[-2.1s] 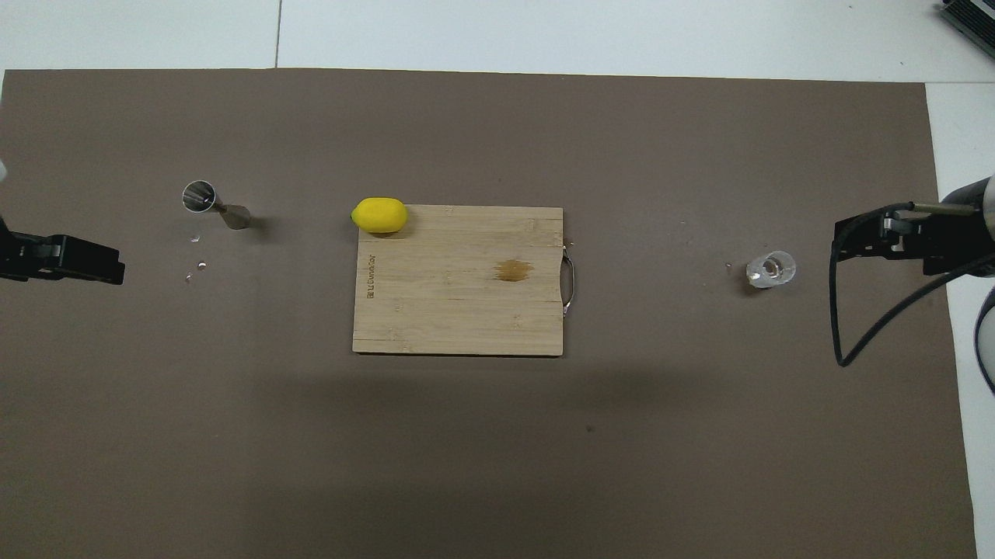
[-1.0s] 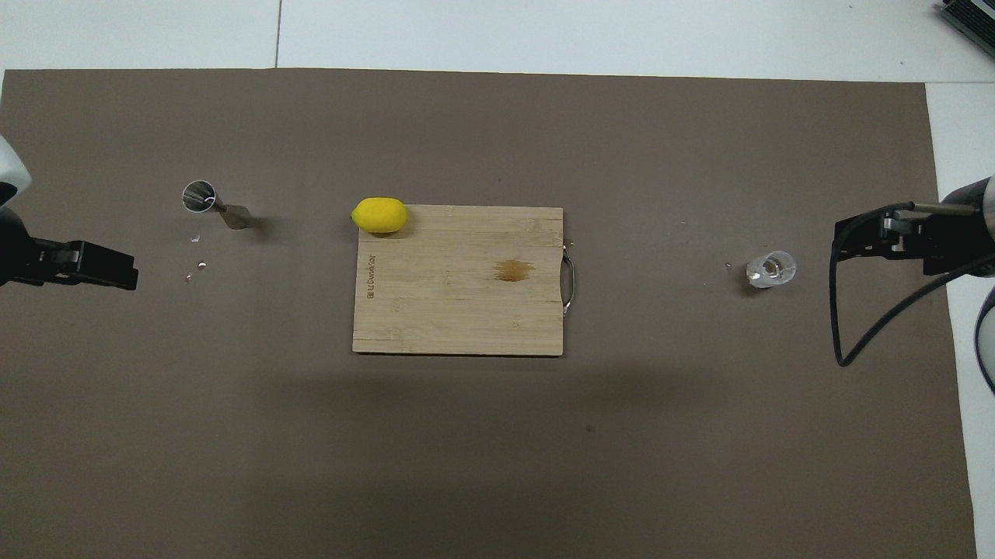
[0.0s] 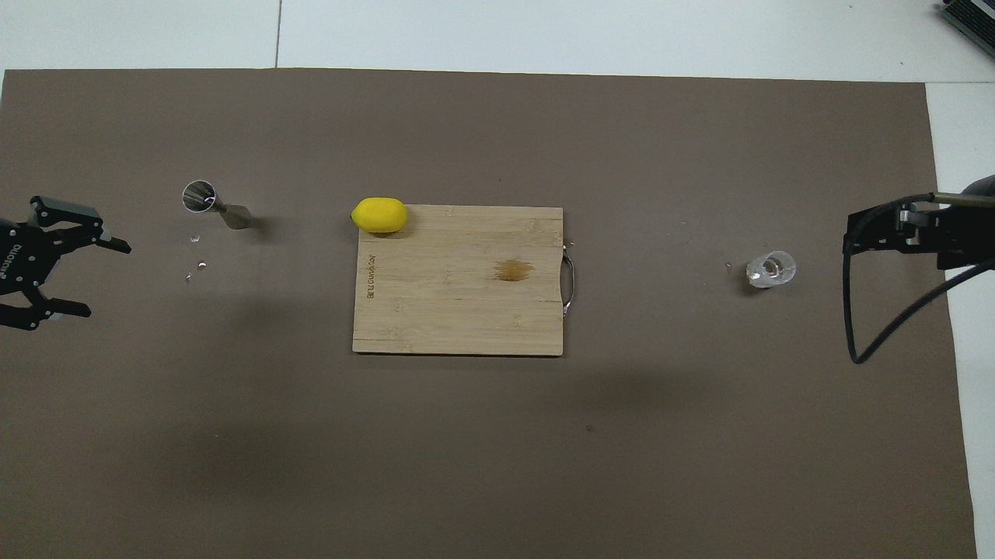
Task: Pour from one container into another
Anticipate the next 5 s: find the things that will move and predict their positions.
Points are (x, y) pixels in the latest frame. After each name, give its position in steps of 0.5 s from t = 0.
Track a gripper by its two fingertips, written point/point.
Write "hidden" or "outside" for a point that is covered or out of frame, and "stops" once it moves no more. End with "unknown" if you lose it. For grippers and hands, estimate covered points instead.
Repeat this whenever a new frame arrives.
steel jigger: (216, 205) (216, 205) (216, 205) (216, 205) (216, 205) (216, 205) (216, 205) (217, 190) (219, 172) (267, 157) (375, 171)
robot's left gripper: (123, 249)/(85, 308) (129, 214)/(141, 280) (156, 205)/(180, 256) (162, 190)/(191, 233) (176, 181)/(208, 221) (179, 180)/(211, 217) (184, 179)/(214, 213) (190, 181)/(214, 207) (194, 178)/(212, 199) (247, 127)/(264, 155) (371, 152)/(382, 185)
robot's right gripper: (938, 258)/(850, 245) (939, 262)/(848, 253) (934, 264)/(844, 259) (933, 264)/(844, 259) (936, 264)/(846, 259) (936, 264)/(846, 259) (936, 264)/(846, 259) (937, 264)/(848, 258) (932, 273)/(845, 243) (922, 268)/(855, 215) (912, 272)/(876, 206)

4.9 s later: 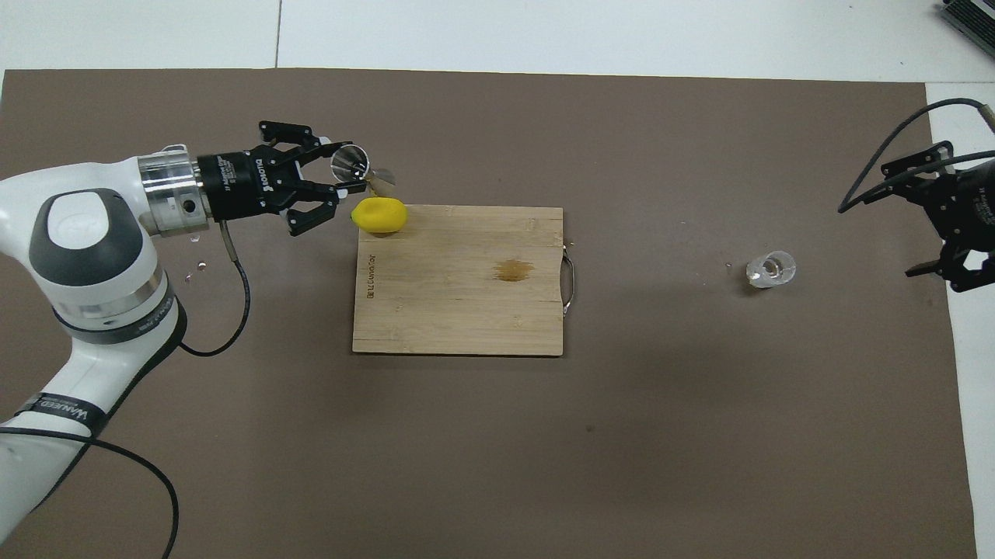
steel jigger: (359, 169) (441, 182) (490, 208) (504, 216) (511, 225) stops
clear shot glass: (770, 270) (770, 270) (770, 270) (770, 270) (770, 270) (770, 270) (770, 270) (770, 266) (753, 240) (676, 204) (608, 198)
robot's left gripper: (351, 147)/(362, 180) (439, 160)/(454, 192) (488, 191)/(504, 219) (502, 197)/(517, 225) (509, 205)/(524, 232) (499, 191)/(527, 243) (496, 169)/(517, 235) (344, 150)/(348, 219) (222, 141)/(196, 201) (180, 191)/(108, 219) (180, 255)/(100, 263)
robot's right gripper: (912, 267)/(872, 201) (903, 285)/(880, 221) (845, 273)/(830, 216) (813, 285)/(798, 233) (794, 295)/(779, 244) (783, 298)/(769, 247) (775, 296)/(764, 247) (766, 284)/(760, 257) (749, 255)/(745, 225) (668, 225)/(667, 193) (599, 219)/(600, 188)

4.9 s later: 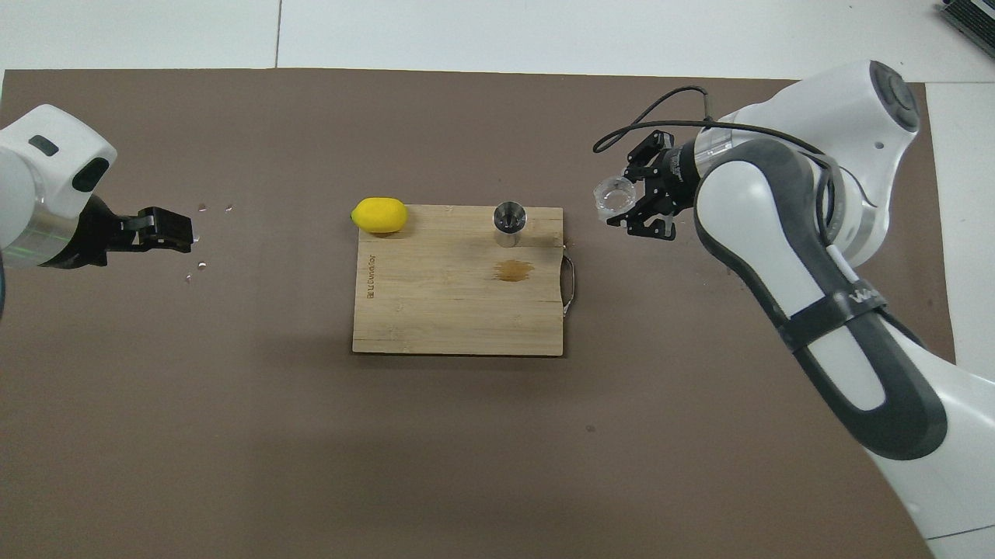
clear shot glass: (614, 197) (583, 200) (552, 202) (533, 203) (532, 203) hidden hidden hidden (539, 197) (571, 189) (645, 204)
robot's left gripper: (183, 243)/(104, 256) (158, 281)/(74, 283) (142, 278)/(55, 279) (135, 279)/(48, 281) stops
robot's right gripper: (611, 220)/(611, 189) (556, 211)/(556, 180) (547, 221)/(543, 191) (556, 227)/(548, 196) (552, 226)/(542, 196) (554, 226)/(541, 197) (551, 225)/(538, 196) (552, 222)/(538, 192) (555, 222)/(543, 191) (573, 212)/(565, 180) (645, 221)/(639, 191)

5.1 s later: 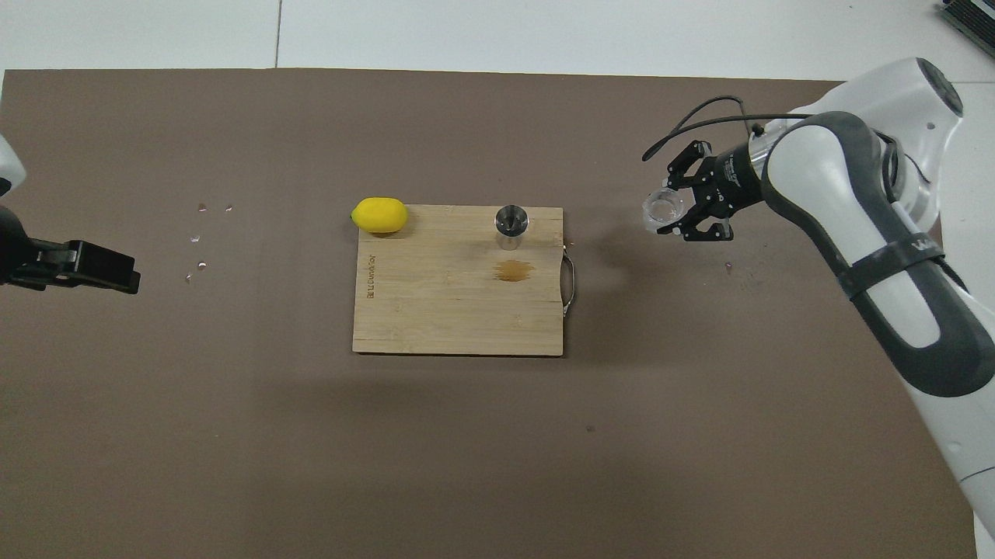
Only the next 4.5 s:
clear shot glass: (664, 210) (694, 230) (724, 251) (748, 269) (733, 268) (721, 267) stops
robot's right gripper: (661, 229)/(654, 200) (725, 267)/(718, 239) (748, 280)/(741, 253) (743, 283)/(736, 256) (724, 284)/(717, 257) (737, 284)/(722, 231) (787, 280)/(755, 228) (771, 274)/(715, 245) (800, 270)/(729, 251) (873, 260)/(789, 251)

